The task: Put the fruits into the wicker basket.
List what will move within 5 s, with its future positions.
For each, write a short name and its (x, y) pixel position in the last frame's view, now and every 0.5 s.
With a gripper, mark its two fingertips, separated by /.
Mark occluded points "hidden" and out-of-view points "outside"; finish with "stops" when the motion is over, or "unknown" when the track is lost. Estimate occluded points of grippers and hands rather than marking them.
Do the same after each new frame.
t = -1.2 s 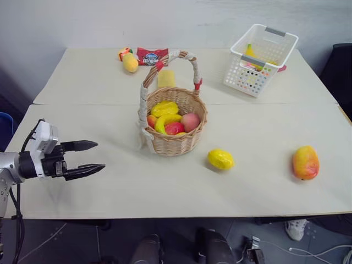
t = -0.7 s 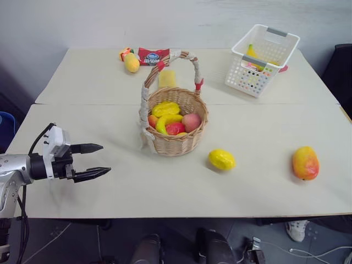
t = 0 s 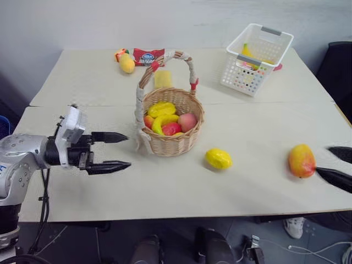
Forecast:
yellow lemon: (220, 159) (210, 144) (197, 126) (185, 107) (174, 121) (175, 122) (175, 122) (175, 122) (172, 122) (168, 122) (177, 124)
red-yellow mango: (304, 162) (304, 161) (303, 160) (303, 159) (303, 159) (303, 159) (289, 144) (220, 118) (167, 103) (161, 103) (176, 105)
wicker basket: (171, 112) (170, 111) (169, 111) (168, 110) (168, 110) (168, 110) (168, 110) (168, 110) (166, 110) (162, 110) (172, 111)
left gripper: (129, 138)/(131, 164) (143, 137)/(144, 167) (147, 129)/(150, 160) (151, 122)/(155, 152) (164, 127)/(166, 159) (171, 131)/(174, 163) (167, 127)/(171, 159) (155, 116)/(162, 147) (145, 109)/(154, 139) (142, 106)/(153, 136) (142, 101)/(154, 130)
right gripper: (315, 168)/(327, 148) (246, 151)/(257, 130) (209, 132)/(222, 114) (173, 112)/(186, 98) (268, 118)/(292, 110) (298, 146)/(314, 147) (278, 144)/(291, 142) (209, 120)/(224, 112) (170, 98)/(187, 87) (178, 86)/(193, 76) (183, 81)/(195, 76)

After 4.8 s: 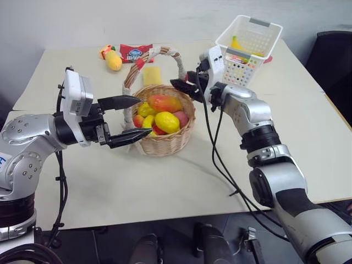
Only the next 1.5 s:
yellow lemon: (168, 122) (205, 130) (251, 139) (279, 147)
red-yellow mango: (166, 103) (206, 111) (257, 120) (288, 127)
wicker basket: (162, 110) (202, 116) (252, 122) (282, 128)
left gripper: (141, 100)/(153, 130) (150, 101)/(160, 131) (163, 101)/(170, 131) (172, 101)/(178, 131)
right gripper: (170, 81)/(184, 73) (218, 89)/(230, 85) (277, 101)/(289, 101) (310, 112)/(337, 106)

